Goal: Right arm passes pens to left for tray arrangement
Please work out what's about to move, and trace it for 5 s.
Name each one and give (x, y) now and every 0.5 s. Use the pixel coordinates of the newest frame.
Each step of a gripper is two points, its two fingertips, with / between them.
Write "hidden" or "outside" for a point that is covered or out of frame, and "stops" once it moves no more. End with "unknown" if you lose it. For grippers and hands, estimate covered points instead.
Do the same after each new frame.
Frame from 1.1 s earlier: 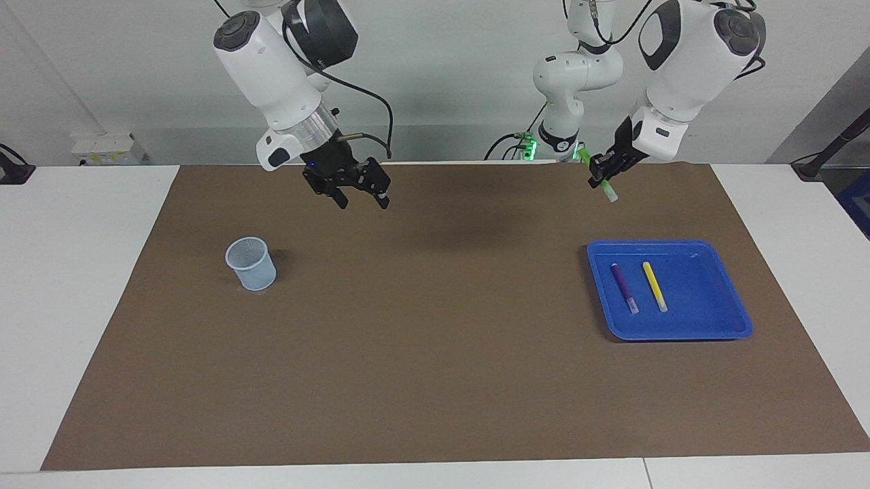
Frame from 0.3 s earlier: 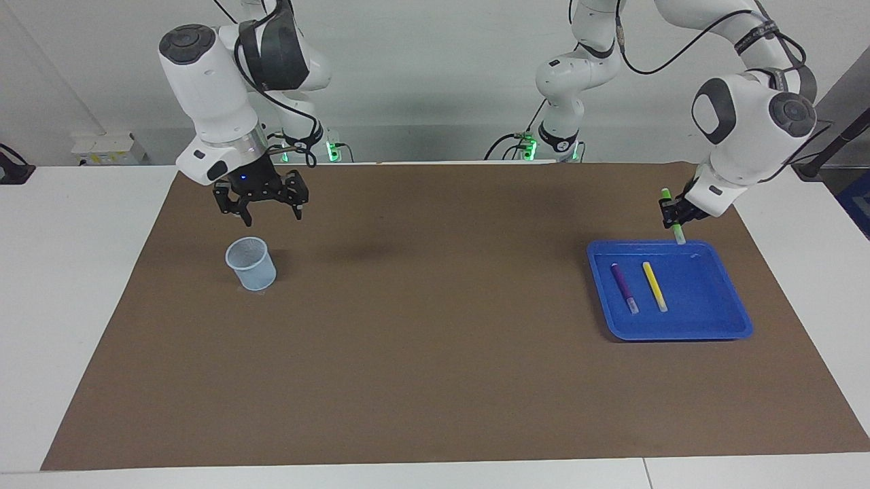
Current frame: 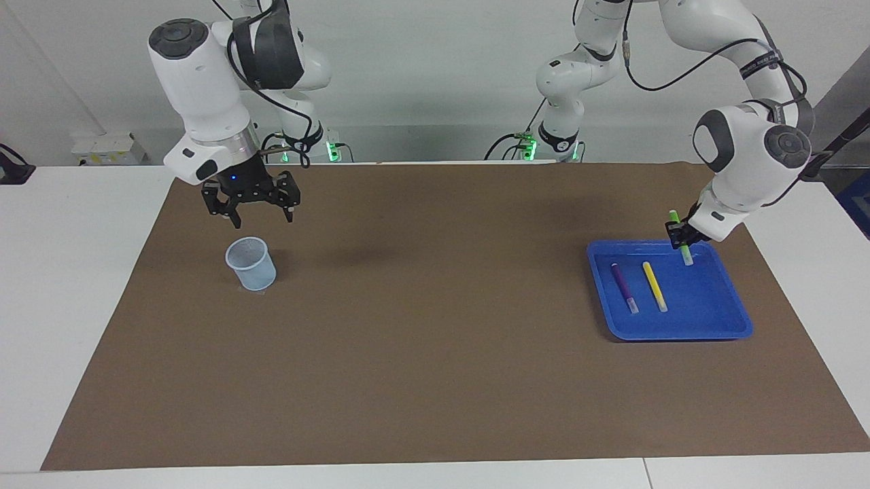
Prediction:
green pen: (681, 238) (682, 267) (685, 280) (684, 284) stops
robot's left gripper: (675, 244)/(683, 243) (678, 275)/(685, 275) (681, 287)/(688, 287) (678, 293)/(697, 292) (670, 292)/(707, 290) (688, 280)/(727, 276) (686, 250)/(724, 242) (684, 218)/(723, 206) (683, 185)/(723, 173) (671, 180)/(713, 170) (642, 193)/(684, 187)
robot's right gripper: (242, 224)/(290, 219) (237, 236)/(284, 230) (237, 232)/(285, 226) (219, 217)/(267, 213) (219, 214)/(267, 210) (200, 205)/(250, 203) stops

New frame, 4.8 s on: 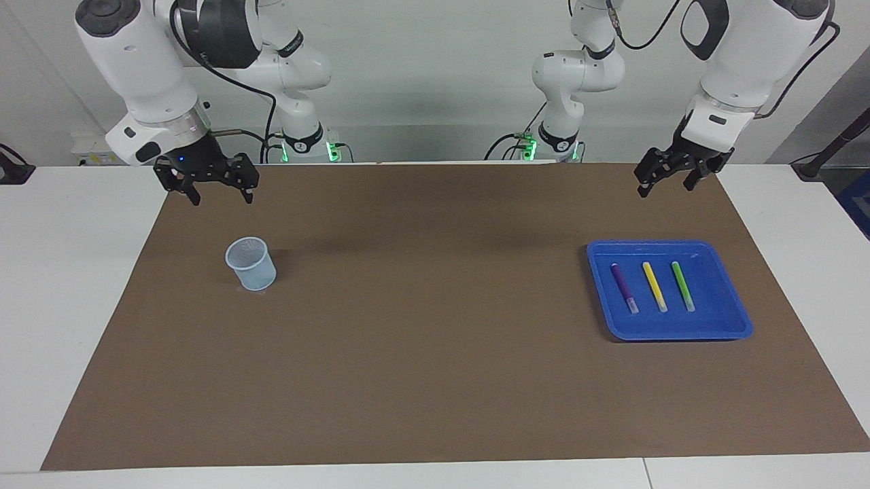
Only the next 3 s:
robot's left gripper: (647, 193)/(689, 186) (652, 192)/(692, 184) (657, 188)/(699, 180) (667, 186)/(711, 181) (665, 184)/(709, 180) stops

